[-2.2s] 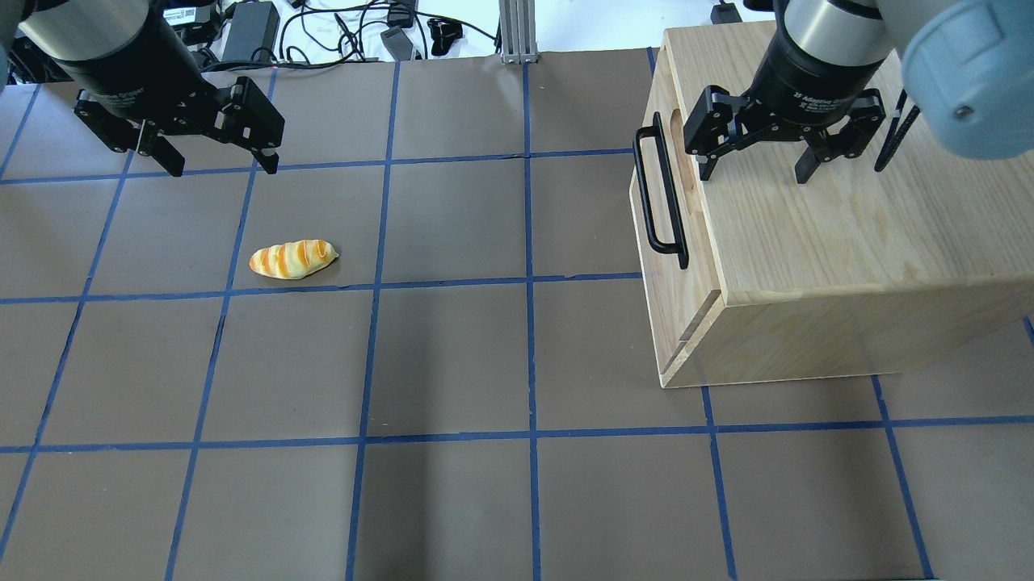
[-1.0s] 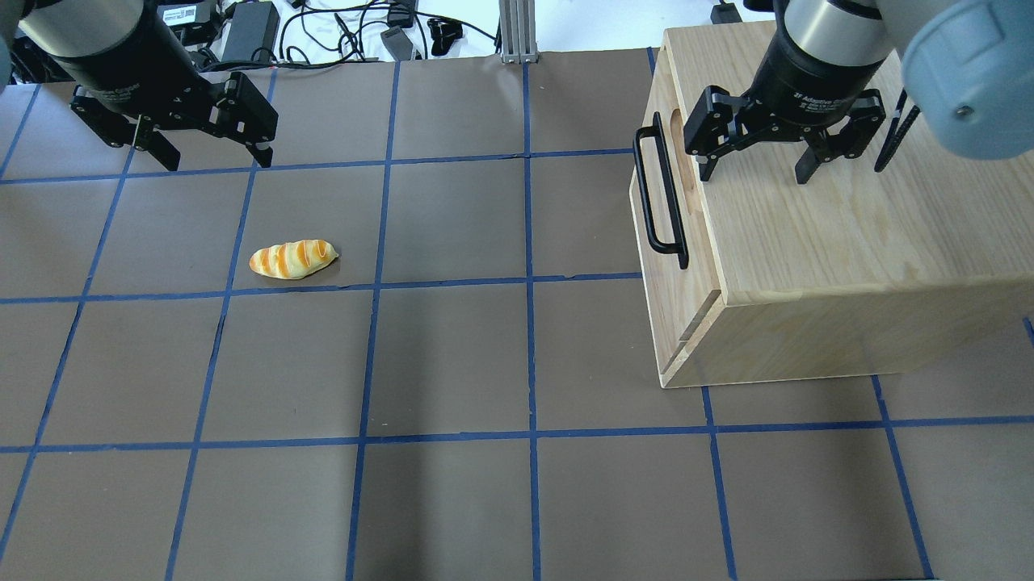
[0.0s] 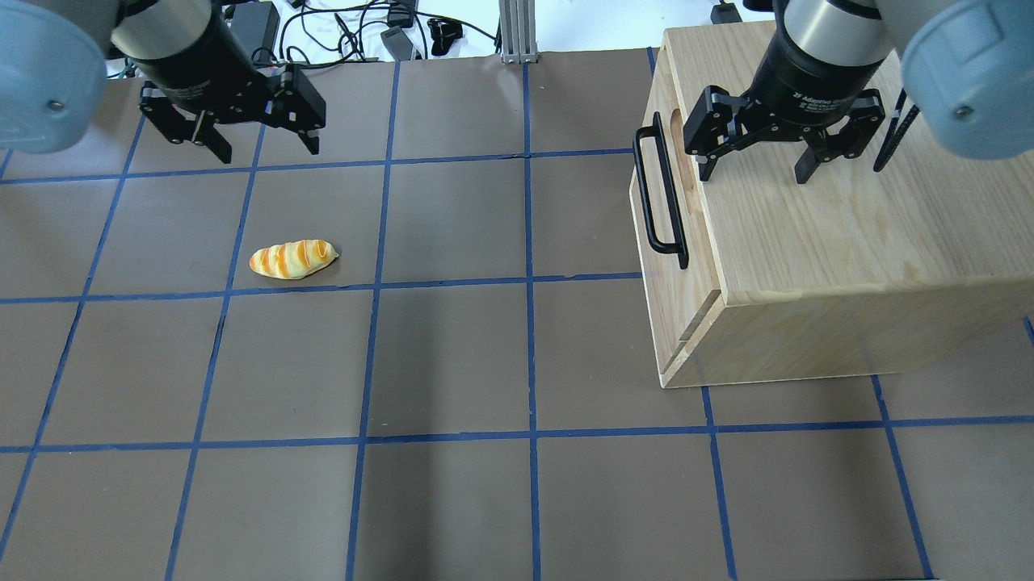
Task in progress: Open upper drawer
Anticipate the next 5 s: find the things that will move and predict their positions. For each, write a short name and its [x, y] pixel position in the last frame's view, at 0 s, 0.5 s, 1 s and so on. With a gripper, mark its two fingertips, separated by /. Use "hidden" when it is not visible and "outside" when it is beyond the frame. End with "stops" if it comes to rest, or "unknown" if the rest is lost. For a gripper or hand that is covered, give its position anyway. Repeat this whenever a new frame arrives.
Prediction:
robot's left gripper: [234, 156]/[314, 148] [365, 158]/[441, 144] [480, 181]/[552, 161] [540, 186]/[611, 160] [570, 192]/[639, 163] [577, 196]/[645, 167] [584, 203]/[652, 175] [586, 210]/[653, 182] [583, 210]/[650, 183] [571, 207]/[639, 183] [564, 202]/[632, 180]

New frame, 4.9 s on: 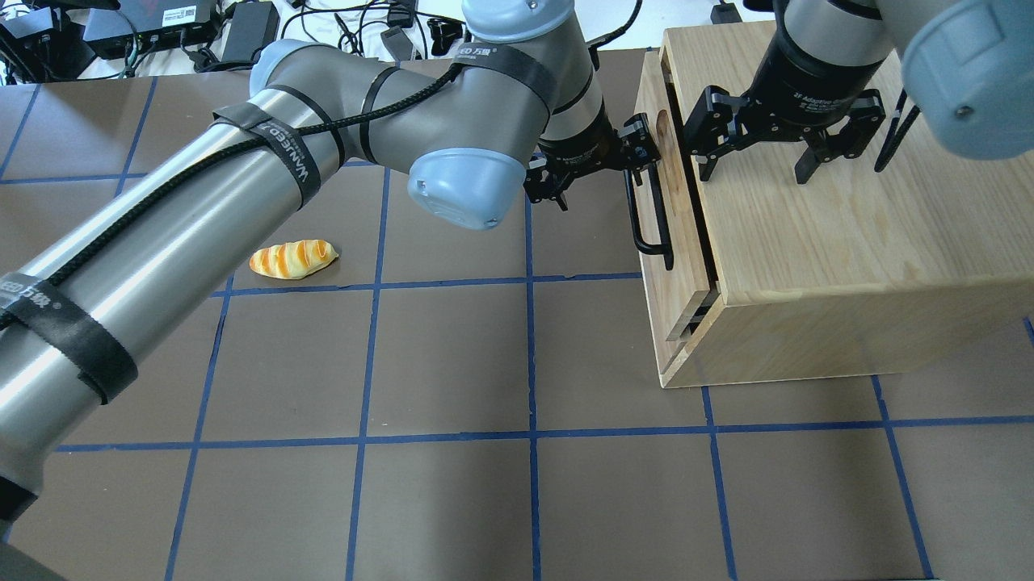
wooden upper drawer with black handle: [746, 194] [730, 194] [714, 195] [695, 196] [677, 198] [659, 199] [649, 199] [640, 200] [632, 200] stops
robot's left gripper: [566, 203]/[633, 180] [555, 198]/[623, 177] [533, 193]/[600, 173] [510, 187]/[578, 168] [492, 182]/[559, 165] [477, 177]/[544, 161] [461, 175]/[529, 160] [451, 173]/[518, 158] [443, 170]/[512, 154] [430, 158]/[502, 139] [341, 129]/[416, 115]

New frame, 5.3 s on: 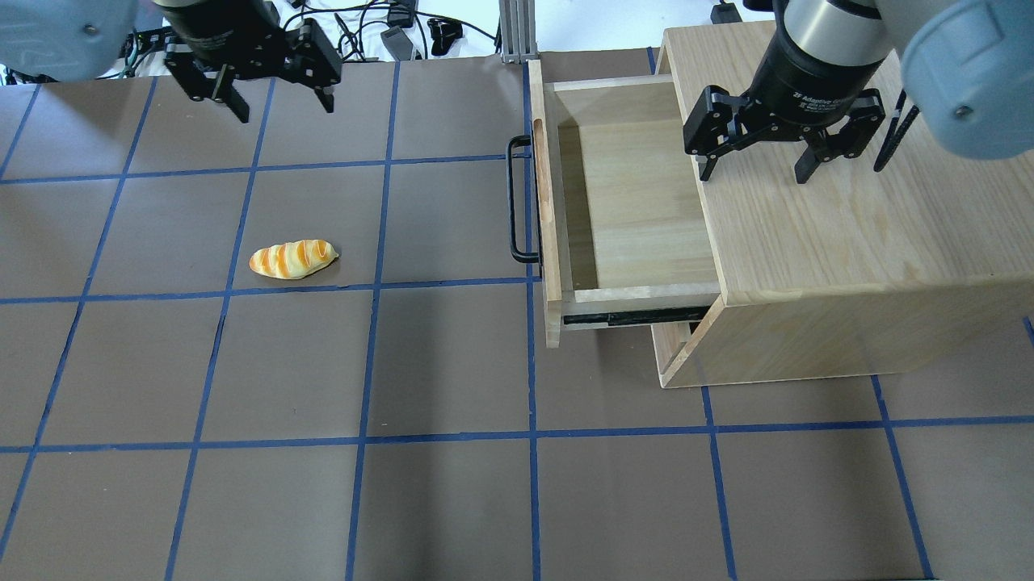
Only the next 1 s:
robot's left gripper: [230, 116]/[310, 108] [174, 135]/[257, 131] [192, 145]/[275, 143]

